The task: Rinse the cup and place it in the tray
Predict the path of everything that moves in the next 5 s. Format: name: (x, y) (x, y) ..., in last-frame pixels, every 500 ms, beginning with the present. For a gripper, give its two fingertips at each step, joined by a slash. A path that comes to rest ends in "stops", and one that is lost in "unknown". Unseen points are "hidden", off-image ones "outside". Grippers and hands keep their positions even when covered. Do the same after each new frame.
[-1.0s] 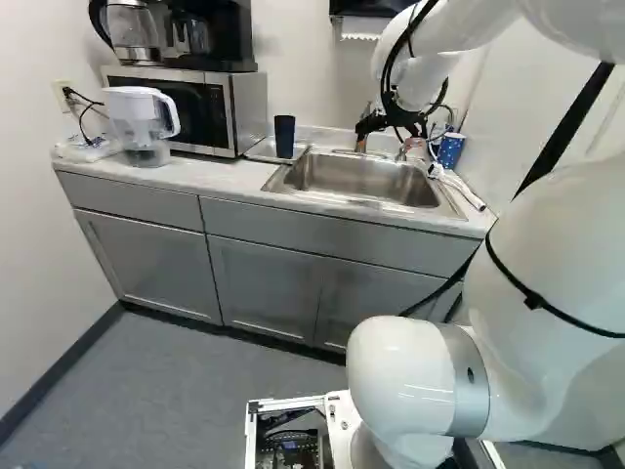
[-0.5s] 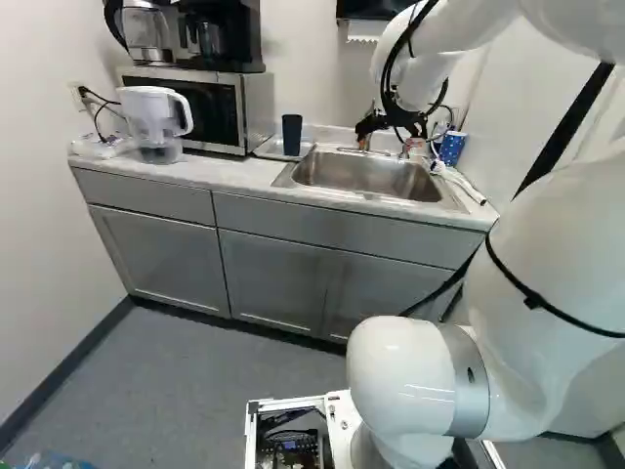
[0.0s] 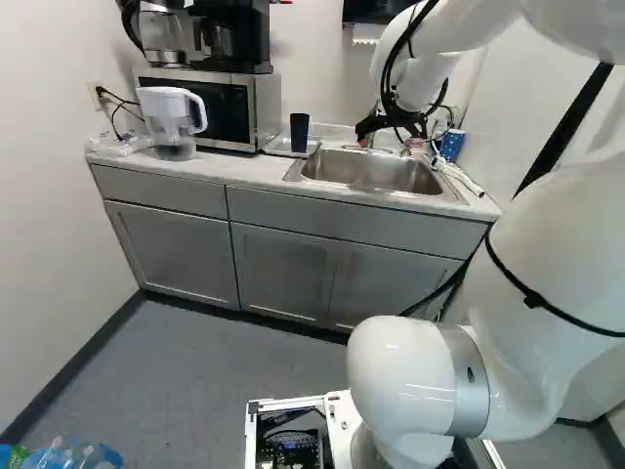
black robot gripper: (359, 140)/(375, 117) (359, 140)/(375, 117) (359, 140)/(375, 117) (359, 140)/(375, 117) (359, 140)/(375, 117) (359, 141)/(374, 118) (356, 144)/(371, 121) (351, 151)/(365, 125) (343, 163)/(357, 133) (333, 178)/(349, 142) (326, 193)/(342, 154)

